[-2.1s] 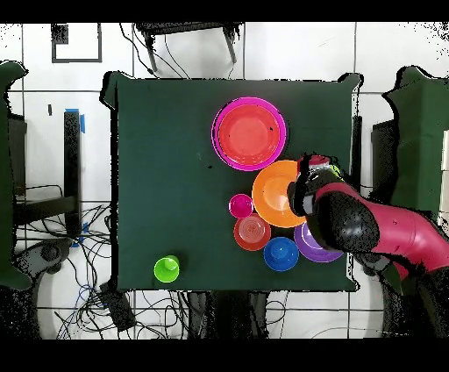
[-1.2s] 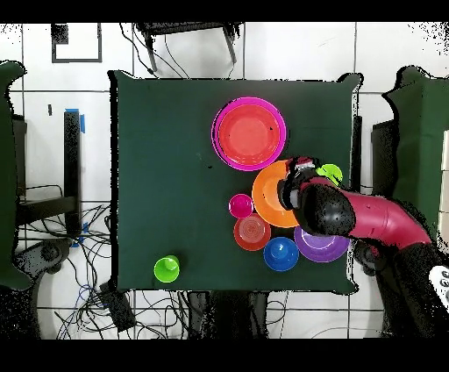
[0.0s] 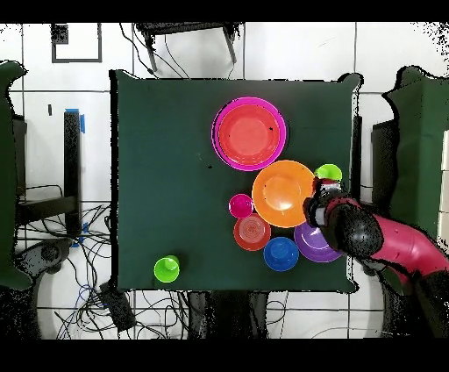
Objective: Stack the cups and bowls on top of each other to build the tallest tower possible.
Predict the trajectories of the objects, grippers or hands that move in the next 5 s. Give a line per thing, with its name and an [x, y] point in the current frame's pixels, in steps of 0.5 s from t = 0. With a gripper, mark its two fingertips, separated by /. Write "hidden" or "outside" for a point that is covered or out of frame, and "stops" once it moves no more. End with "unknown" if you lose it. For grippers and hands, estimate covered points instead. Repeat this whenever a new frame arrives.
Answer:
orange bowl: [286, 194] [286, 194] [287, 197] [288, 202] [289, 203] [289, 203] [290, 204] [292, 209] [293, 213] stops
purple bowl: [321, 235] [321, 235] [325, 238] [327, 242] [328, 242] [328, 242] [328, 244] [329, 250] stops
gripper: [321, 180]/[321, 194] [314, 194]/[314, 207] [297, 205]/[298, 217] [292, 209]/[293, 221] [293, 213]/[295, 225] [299, 215]/[300, 227] [297, 216]/[298, 228] [292, 221]/[293, 233] [291, 227]/[292, 239] [296, 229]/[297, 242] [296, 230]/[297, 242]

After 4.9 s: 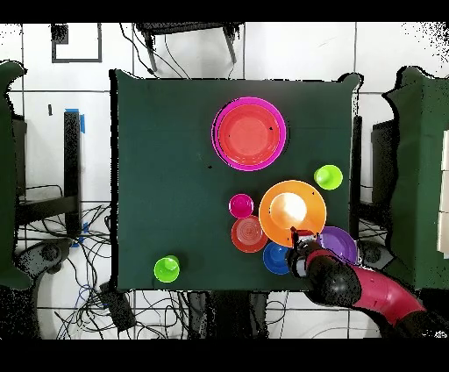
orange bowl: [293, 213] [293, 213] [293, 213] [293, 215] [292, 218] [292, 224] [291, 221] [287, 217] [292, 219] [292, 224] [289, 226]
small blue bowl: [280, 258] [280, 258] [280, 258] [280, 259] [279, 262] [278, 267] stops
gripper: [296, 230]/[297, 242] [294, 234]/[295, 247] [293, 239]/[294, 252] [291, 242]/[292, 255] [285, 251]/[286, 263] [283, 252]/[285, 263] [290, 250]/[292, 262] [296, 249]/[298, 261] [289, 249]/[291, 260] [287, 250]/[289, 261] [289, 255]/[289, 255]

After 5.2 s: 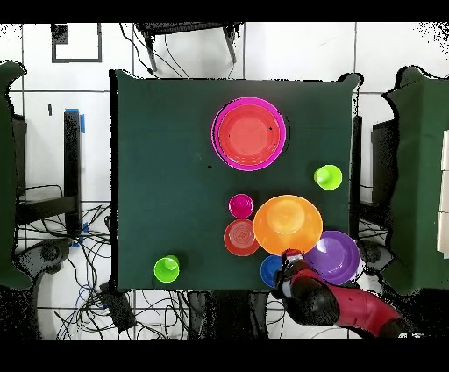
orange bowl: [288, 226] [288, 225] [287, 220] [290, 216] [293, 211] [303, 210] [312, 219] [305, 227] [305, 227] [306, 225] [310, 222]
gripper: [289, 254]/[289, 254] [291, 254]/[291, 254] [300, 250]/[300, 250] [308, 244]/[308, 244] [317, 236]/[317, 236] [325, 231]/[325, 231] [326, 229]/[326, 229] [325, 227]/[325, 227] [319, 224]/[319, 224] [300, 226]/[300, 226] [304, 219]/[307, 230]

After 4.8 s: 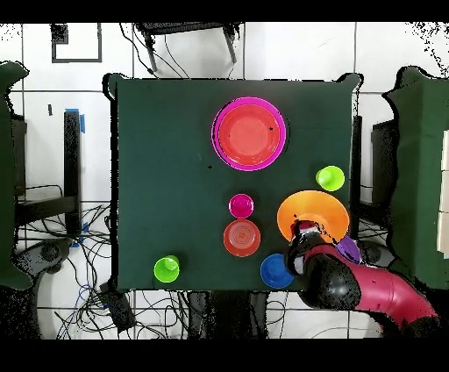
orange bowl: [313, 220] [304, 226] [306, 225] stops
gripper: [303, 223]/[303, 228] [309, 216]/[311, 229] [319, 215]/[320, 228] [337, 217]/[337, 229] [341, 214]/[341, 214] [341, 213]/[341, 216] [347, 206]/[346, 219] [351, 205]/[351, 218] stops

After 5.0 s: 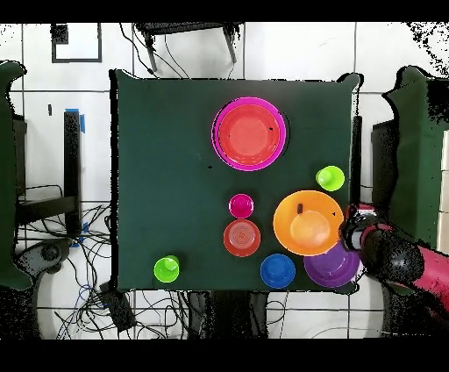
gripper: [353, 205]/[352, 217] [347, 206]/[347, 206] [334, 194]/[333, 202] [328, 191]/[326, 204] [327, 198]/[324, 211] [327, 201]/[324, 214] [331, 199]/[328, 212] [337, 199]/[335, 212] [345, 197]/[342, 210] [347, 195]/[344, 208] [342, 195]/[339, 208]

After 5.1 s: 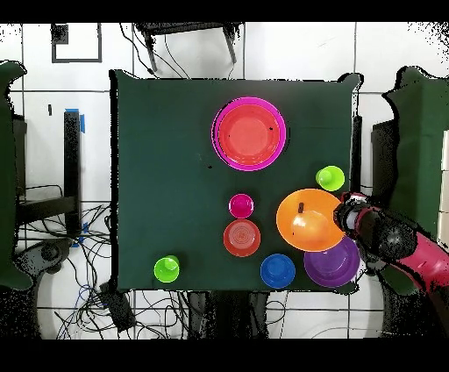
orange bowl: [312, 220] [315, 218] [314, 219] [315, 219] [325, 216] [337, 214] stops
green cup: [330, 178] [330, 178] [330, 178] [331, 178] [334, 174] [340, 168] [346, 170] [345, 170] [345, 170] [345, 170] hidden
small black rubber pad: [301, 208] [302, 207] [302, 207] [303, 207] [310, 204] [320, 201] stops
gripper: [342, 195]/[339, 208] [343, 201]/[343, 201] [341, 207]/[341, 207] [343, 206]/[341, 217] [360, 201]/[356, 214] [372, 201]/[368, 214] [378, 201]/[373, 214] [377, 200]/[373, 213] [376, 194]/[372, 208] [356, 178]/[353, 192] [334, 163]/[333, 176]

